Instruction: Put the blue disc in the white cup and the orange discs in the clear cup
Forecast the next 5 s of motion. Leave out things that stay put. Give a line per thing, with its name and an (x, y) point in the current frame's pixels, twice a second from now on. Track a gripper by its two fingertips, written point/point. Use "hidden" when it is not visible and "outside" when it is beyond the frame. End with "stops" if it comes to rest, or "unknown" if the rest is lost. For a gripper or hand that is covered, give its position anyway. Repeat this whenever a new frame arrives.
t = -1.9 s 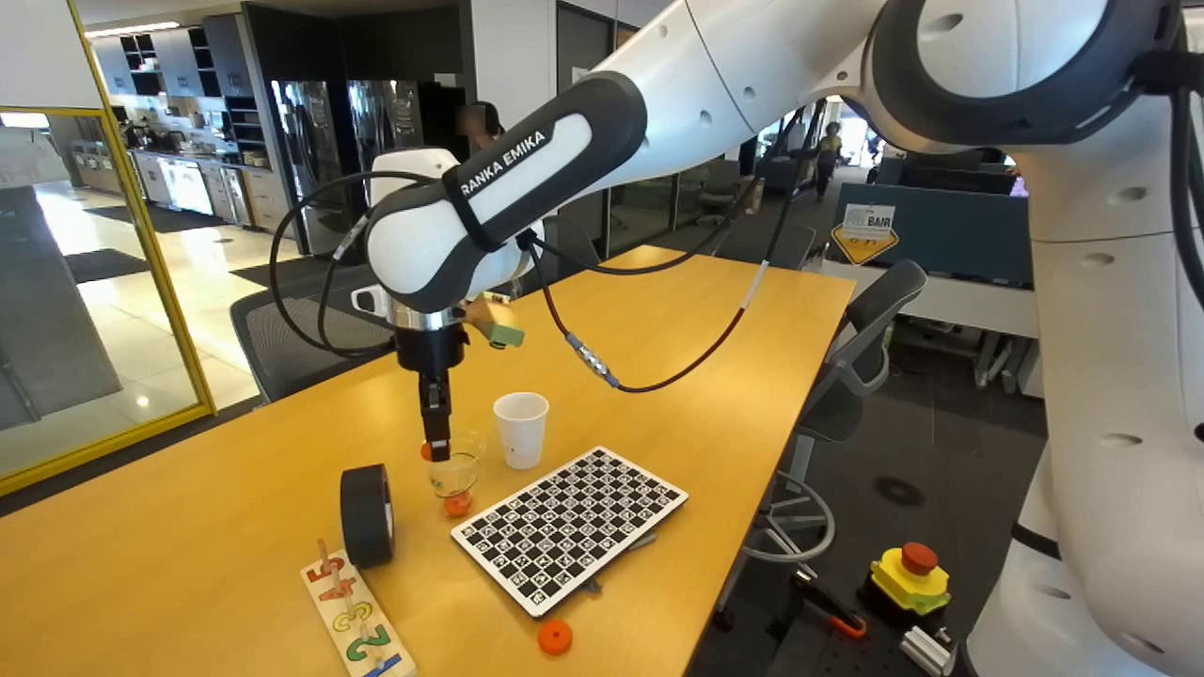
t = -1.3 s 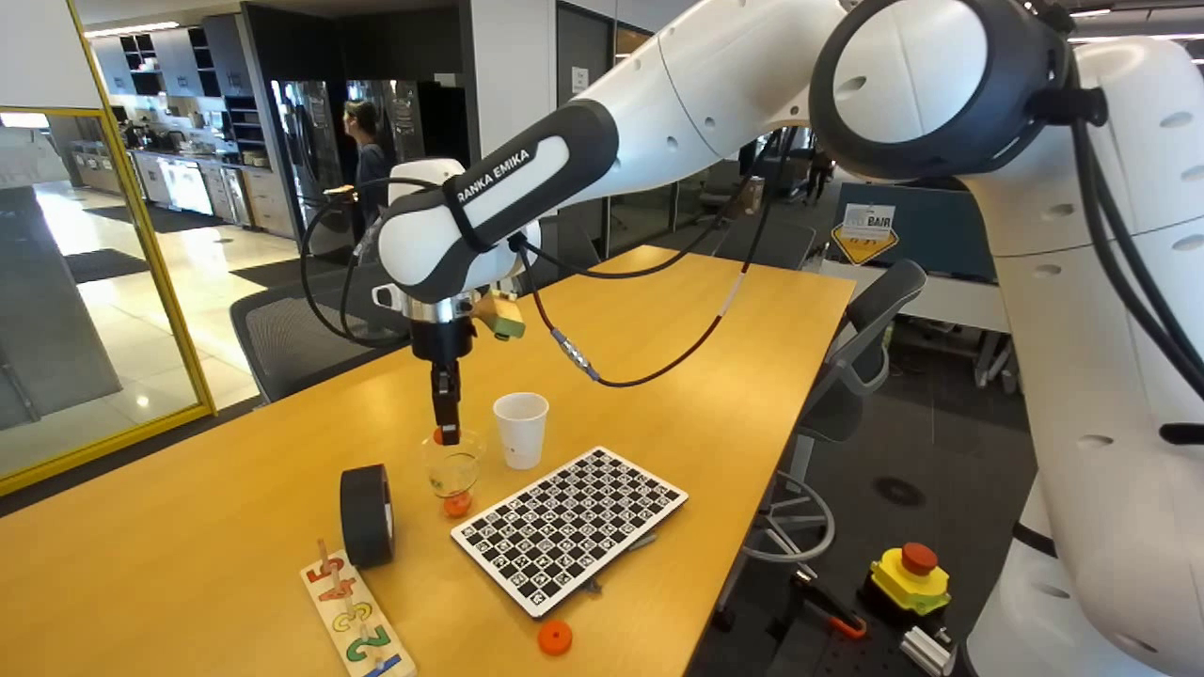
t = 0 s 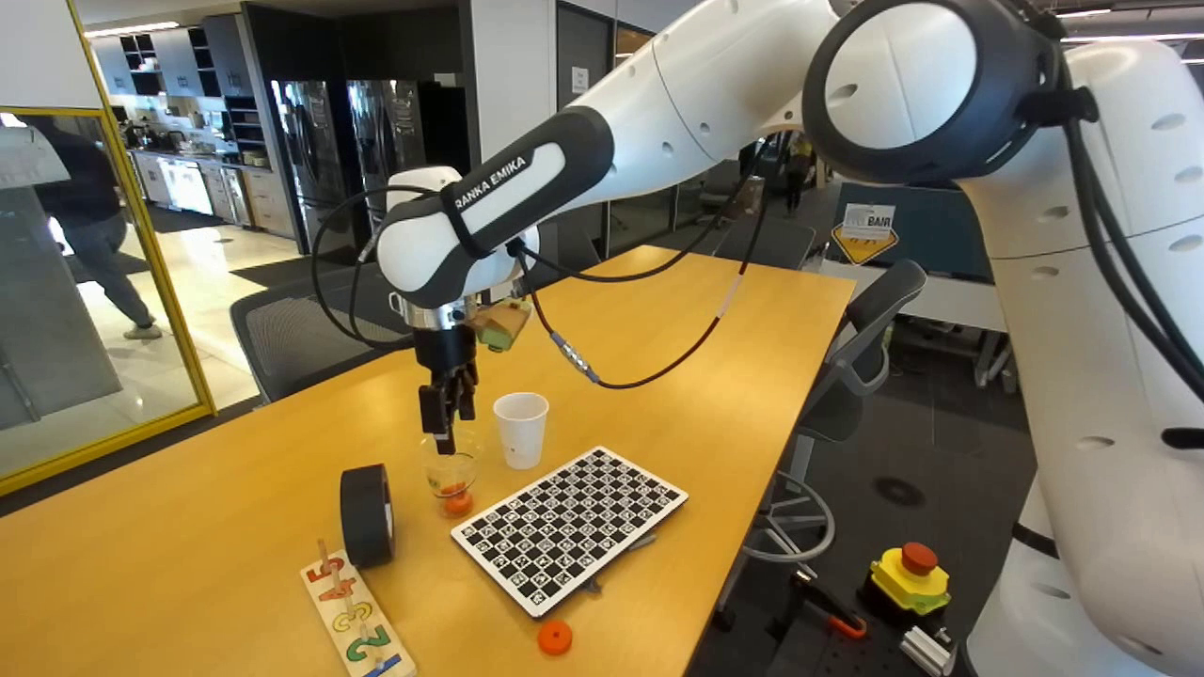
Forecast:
gripper: (468, 419)/(450, 452) (513, 444)/(483, 483) (560, 495)/(518, 538) (585, 543)/(530, 581) (584, 575)/(522, 609) (588, 598)/(524, 633) (582, 608)/(518, 645) (585, 609)/(522, 648) (586, 611)/(522, 650) (583, 614)/(521, 652) (564, 622)/(535, 640)

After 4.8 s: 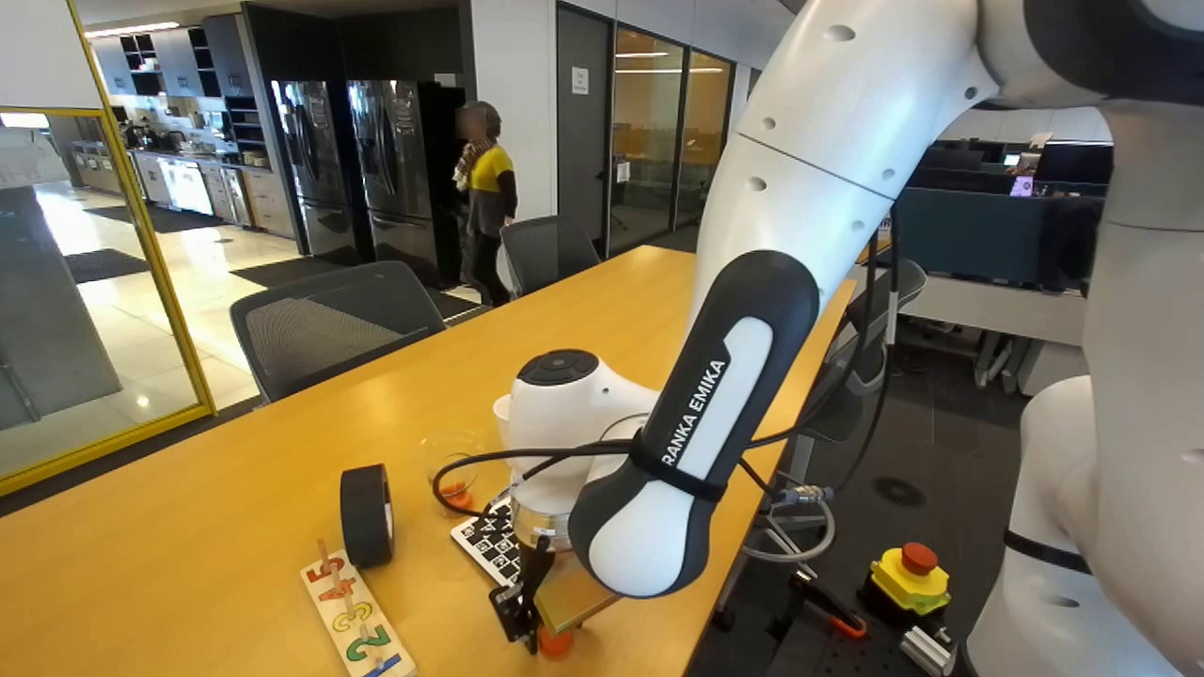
orange disc: (555, 638) (562, 634) (540, 559) (517, 479) (490, 429) (466, 430) (450, 433) (450, 493) stops
gripper: (572, 621)/(530, 646) (569, 618)/(541, 636) (567, 567)/(542, 589) (524, 454)/(502, 472) (489, 417)/(470, 431) (460, 422)/(441, 435) (454, 426)/(436, 438) (461, 423)/(428, 444) (500, 407)/(461, 434) (605, 384)/(570, 409) (685, 381)/(651, 407)

